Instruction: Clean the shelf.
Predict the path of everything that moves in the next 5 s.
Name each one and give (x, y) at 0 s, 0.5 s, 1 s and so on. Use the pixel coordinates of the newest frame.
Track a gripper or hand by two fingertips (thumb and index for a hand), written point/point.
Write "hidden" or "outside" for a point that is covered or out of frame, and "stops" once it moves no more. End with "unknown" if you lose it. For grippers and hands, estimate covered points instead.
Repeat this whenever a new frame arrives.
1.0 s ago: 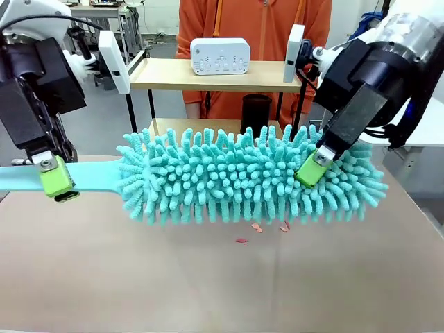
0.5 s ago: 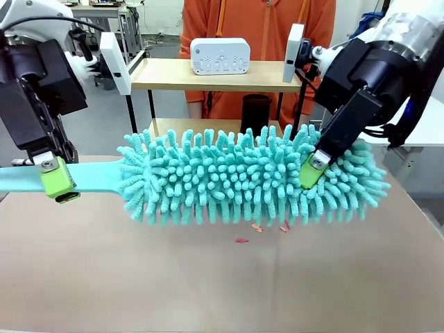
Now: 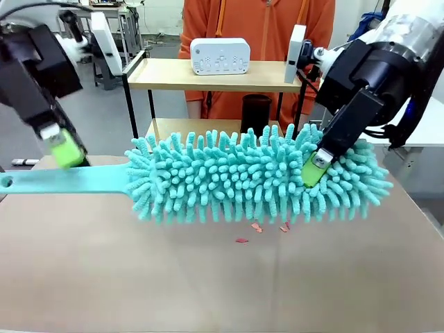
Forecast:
turquoise microfiber duster: (204, 176) (250, 153) (354, 59) (414, 86) (418, 151) (419, 139) (417, 139) (415, 138) (381, 96) (313, 43) (263, 31)
human hand on the right: outside outside (291, 152)/(293, 161) (291, 151)/(293, 160) (293, 149)/(291, 157) (402, 115)/(384, 133) (390, 116)/(377, 127) (382, 115)/(371, 123) (347, 103)/(342, 113) (314, 91)/(314, 104) outside
robot's left gripper: (71, 163)/(86, 175) (29, 94)/(44, 127) (49, 110)/(57, 144) (37, 101)/(46, 136) (38, 102)/(46, 136) (38, 102)/(46, 137) (38, 102)/(46, 137) (38, 102)/(46, 137) (38, 102)/(46, 137) (57, 117)/(71, 153) (82, 141)/(95, 176)
robot's right gripper: (298, 186)/(301, 182) (325, 171)/(328, 165) (419, 83)/(426, 74) outside (431, 164)/(432, 157) (441, 158)/(442, 151) (440, 158)/(441, 151) (443, 170)/outside (438, 169)/(443, 135) (389, 159)/(394, 119) (353, 153)/(357, 112)

